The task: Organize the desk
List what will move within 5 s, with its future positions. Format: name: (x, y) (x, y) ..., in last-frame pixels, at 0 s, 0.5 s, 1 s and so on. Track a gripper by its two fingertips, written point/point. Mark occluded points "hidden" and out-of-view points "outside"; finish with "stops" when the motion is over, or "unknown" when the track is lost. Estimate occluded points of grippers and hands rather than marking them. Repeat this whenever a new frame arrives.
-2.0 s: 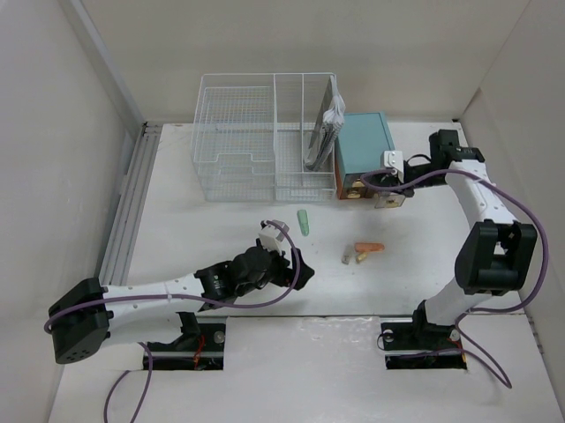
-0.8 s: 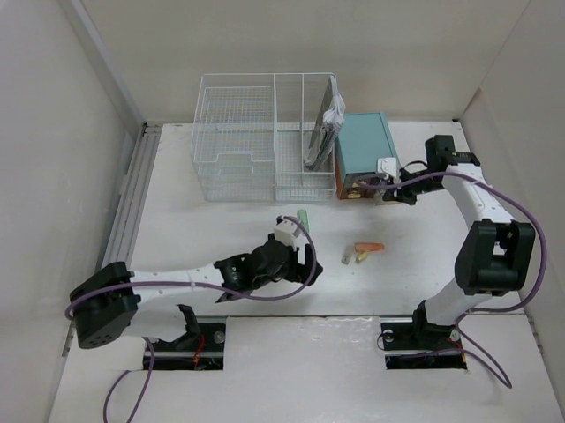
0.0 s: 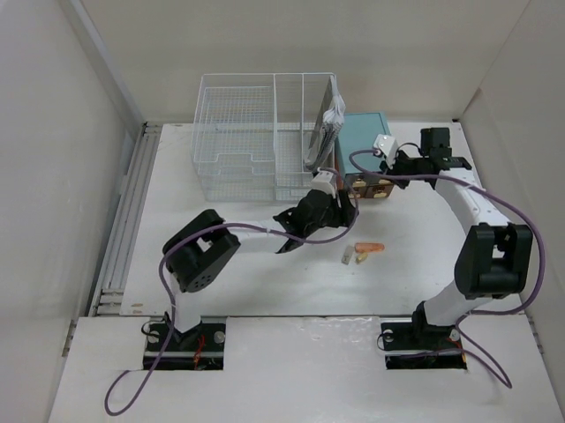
orange highlighter: (369, 247) (369, 247) (369, 247) (369, 247) (369, 247) (369, 247) (369, 247) (369, 247) (367, 247) (364, 248) (358, 248)
clear gold-handled drawer B: (353, 191) (353, 191) (353, 191) (353, 191) (354, 192) (356, 198) (357, 206) stops
robot's left gripper: (342, 209)/(357, 211) (348, 205)/(362, 202) (344, 201)/(357, 193) (349, 198)/(356, 191) (350, 197)/(355, 192) (351, 211)/(356, 207) (353, 219)/(357, 215) (353, 223)/(357, 219) (343, 228)/(356, 219) (329, 224)/(343, 217) (289, 231)/(304, 223)
robot's right gripper: (381, 177)/(381, 176) (387, 180)/(403, 157) (386, 180)/(405, 162) (400, 179)/(425, 157) (403, 233)/(410, 203) (389, 263)/(381, 234) (384, 259)/(378, 239) (380, 248)/(376, 234) (379, 256)/(374, 242) (377, 257)/(373, 244) (370, 253)/(368, 247)

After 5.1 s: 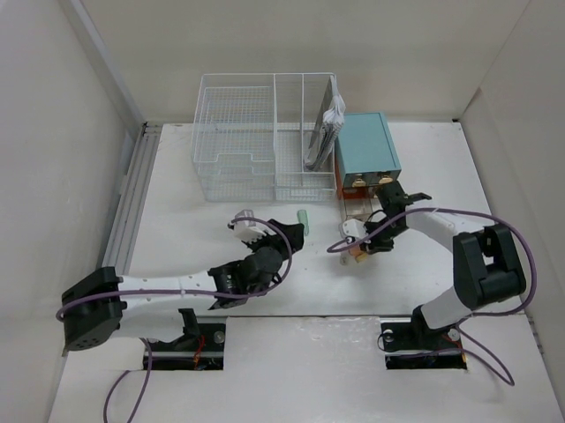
orange highlighter: (356, 248) (350, 219) (347, 198) (355, 202) (361, 204) stops
green highlighter: (304, 222) (304, 222) (304, 222) (304, 222) hidden hidden hidden hidden hidden (352, 211) (353, 211)
robot's left gripper: (285, 232)/(301, 224) (293, 252)/(312, 251) (303, 250)/(322, 252) (296, 226)/(314, 226) (295, 220)/(310, 221) (300, 220)/(308, 221) (321, 205)/(329, 207) (343, 201)/(350, 203) (355, 192)/(366, 195) (353, 197)/(355, 197) (352, 221)/(354, 222)
robot's right gripper: (369, 253)/(367, 247) (362, 216)/(362, 210) (360, 203)/(362, 197) (356, 201)/(362, 190) (373, 181)/(383, 170) (388, 178)/(398, 168) (393, 187)/(404, 177) (399, 187)/(410, 178) (400, 188)/(411, 179) (406, 186)/(408, 185) (387, 196)/(396, 193)

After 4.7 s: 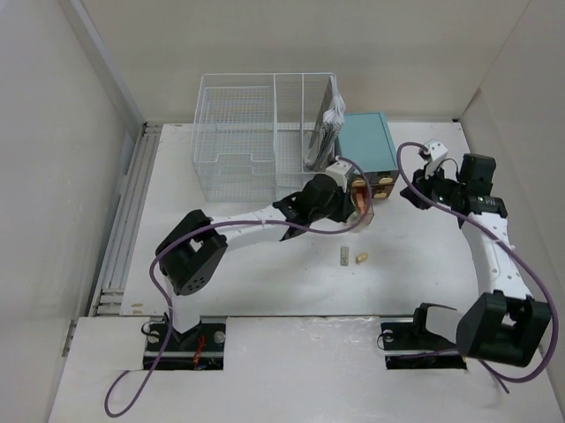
clear gold-handled drawer B: (358, 210) (358, 210) (357, 204) (356, 196) (354, 192) stops
clear gold-handled drawer C: (379, 190) (379, 190) (379, 190) (379, 190) (379, 190) (379, 190) (380, 193) (381, 201) (383, 208) stops
robot's left gripper: (353, 207)/(355, 208) (354, 226)/(356, 227) (351, 218)/(354, 219) (347, 208)/(349, 208) (343, 201)/(345, 202) (345, 196)/(348, 197) (346, 197)/(348, 197) (346, 197)/(348, 198) (337, 207)/(346, 209) (346, 208)/(360, 214) (335, 257)/(345, 264)
robot's right gripper: (401, 191)/(403, 190) (382, 192)/(390, 192) (381, 192)/(388, 196) (377, 198)/(386, 205) (373, 193)/(380, 201) (373, 191)/(377, 198) (375, 198)/(378, 203) (378, 218)/(382, 222) (374, 224)/(382, 231) (376, 216)/(381, 217) (374, 218)/(375, 207)

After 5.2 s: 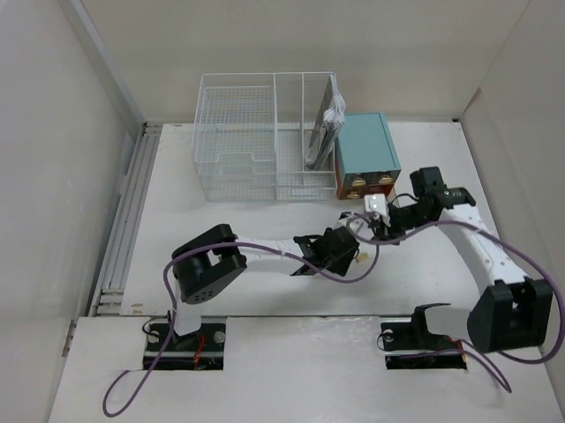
small tan eraser: (361, 257) (361, 257) (361, 257) (361, 257) (361, 257) (361, 257) hidden hidden hidden hidden (379, 200)
robot's left gripper: (334, 257)/(346, 264) (340, 251)/(352, 257) (340, 247)/(355, 254) (344, 245)/(349, 248) (319, 237)/(325, 239) (297, 230)/(304, 231) (284, 225)/(291, 226) (280, 225)/(286, 225) (302, 230)/(307, 231) (338, 219)/(343, 221) (365, 206)/(369, 209)
robot's right gripper: (370, 240)/(369, 228) (380, 232)/(381, 218) (381, 233)/(383, 219) (387, 235)/(389, 222) (382, 255)/(379, 239) (368, 261)/(361, 249) (360, 261)/(356, 250) (364, 259)/(364, 258) (376, 215)/(376, 212) (386, 202)/(388, 200) (393, 197)/(398, 191)

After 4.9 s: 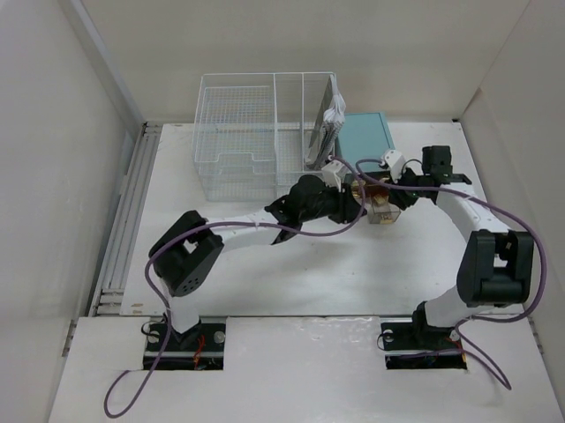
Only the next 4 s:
grey rectangular eraser: hidden (383, 197) hidden (382, 210) (382, 210) (380, 200) hidden hidden hidden
clear gold-handled drawer C: (383, 208) (383, 208) (383, 208) (383, 208) (383, 208) (381, 199) (379, 191) stops
robot's left gripper: (362, 208)/(366, 210) (379, 199)/(383, 200) (388, 194)/(392, 196) (385, 196)/(387, 197) (373, 202)/(375, 204) (326, 210)/(338, 220) (304, 228)/(324, 243) (298, 229)/(320, 245) (285, 214)/(313, 229)
robot's right gripper: (389, 201)/(396, 192) (402, 198)/(402, 198) (400, 207)/(400, 207) (400, 210)/(400, 210) (394, 226)/(394, 226) (390, 209)/(390, 209) (384, 192)/(384, 192) (385, 205)/(385, 205) (415, 184)/(448, 168)

